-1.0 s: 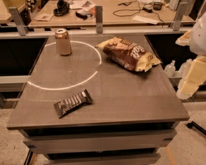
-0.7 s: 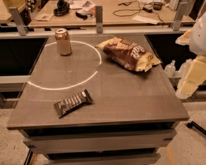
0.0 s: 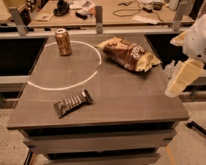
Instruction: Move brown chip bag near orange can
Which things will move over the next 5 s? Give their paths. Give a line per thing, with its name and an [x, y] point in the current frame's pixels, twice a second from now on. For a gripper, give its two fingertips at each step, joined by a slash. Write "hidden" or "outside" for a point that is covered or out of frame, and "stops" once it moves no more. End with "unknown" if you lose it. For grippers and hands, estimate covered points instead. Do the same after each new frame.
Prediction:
brown chip bag: [128, 54] [128, 54] [128, 54] [128, 54] [128, 54] [128, 54] [128, 54] [128, 53] [128, 53] [128, 51] [119, 47]
robot gripper with yellow fingers: [169, 94]/[172, 42] [160, 91]/[170, 41] [151, 85]/[167, 40] [142, 81]/[160, 43] [135, 78]/[154, 45] [129, 76]/[146, 44] [128, 72]/[142, 46] [130, 67]/[139, 48] [132, 63]/[137, 50] [132, 60]/[136, 49] [126, 54]/[129, 43]

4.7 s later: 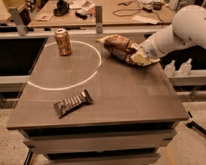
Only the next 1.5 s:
brown chip bag: [127, 50] [115, 45] [106, 44] [99, 44]
robot gripper with yellow fingers: [132, 58]/[136, 48] [123, 51]/[126, 41] [115, 49]/[119, 39] [108, 49]/[112, 38]

